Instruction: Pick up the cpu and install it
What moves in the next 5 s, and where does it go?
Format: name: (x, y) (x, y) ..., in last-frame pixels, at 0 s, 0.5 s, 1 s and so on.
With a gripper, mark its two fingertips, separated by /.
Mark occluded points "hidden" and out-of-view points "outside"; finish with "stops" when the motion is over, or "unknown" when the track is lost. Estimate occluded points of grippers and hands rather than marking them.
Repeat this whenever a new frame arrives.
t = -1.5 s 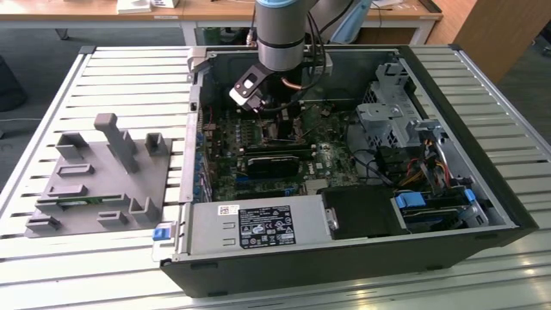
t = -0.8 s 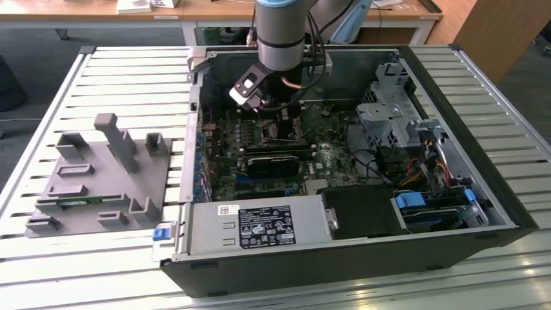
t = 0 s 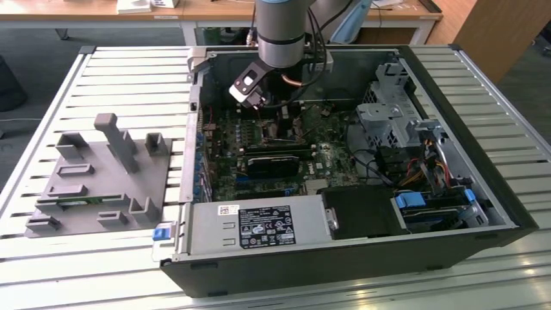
gripper: (282, 141)/(280, 128) (282, 137)/(280, 132) (281, 134)/(281, 134) (281, 134)/(281, 133) (281, 133)/(281, 133) (281, 131)/(281, 131) (281, 130)/(281, 130) (282, 127)/(282, 127) (282, 121)/(282, 121) (283, 113)/(283, 113) (283, 113)/(283, 113)

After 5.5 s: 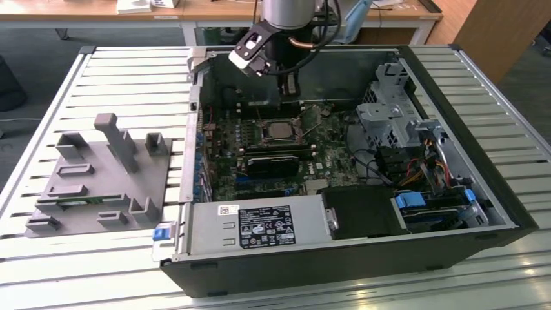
gripper: (286, 115)/(286, 115) (295, 115)/(295, 115) (302, 115)/(302, 115) (305, 116)/(305, 115) (307, 116)/(307, 116) (311, 116)/(311, 116) (315, 116)/(315, 116) (318, 116)/(318, 115) (321, 115)/(321, 115) (324, 115)/(324, 115) (327, 115)/(327, 114)

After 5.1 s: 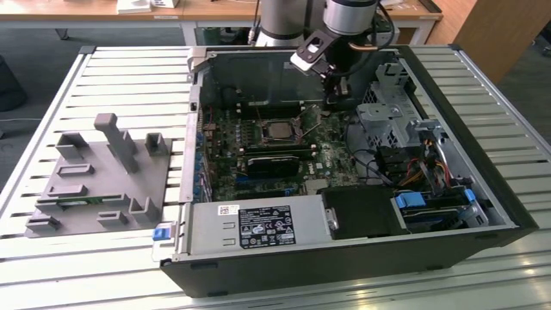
gripper: (328, 115)/(328, 114) (328, 116)/(328, 116) (328, 119)/(328, 118) (326, 119)/(326, 119) (323, 119)/(323, 119) (321, 119)/(321, 119) (318, 120)/(318, 119) (315, 120)/(315, 120) (313, 120)/(312, 120) stops

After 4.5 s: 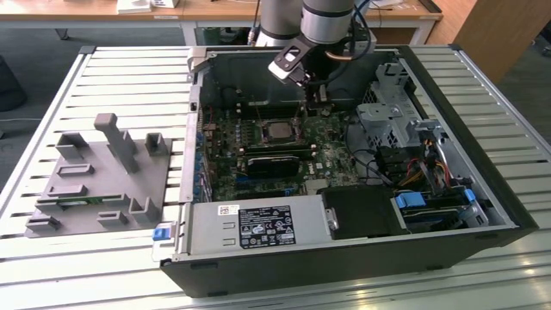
metal CPU socket retention frame: (299, 118) (298, 118) (295, 120) (289, 124) (283, 128) stops
gripper: (310, 121)/(310, 120) (309, 121)/(309, 121) (307, 121)/(307, 121) (305, 121)/(305, 121) (304, 122)/(304, 122) (303, 122)/(303, 122) (299, 123)/(299, 123) (296, 126)/(296, 126) (292, 127)/(292, 127) (287, 128)/(287, 128) (284, 129)/(284, 129)

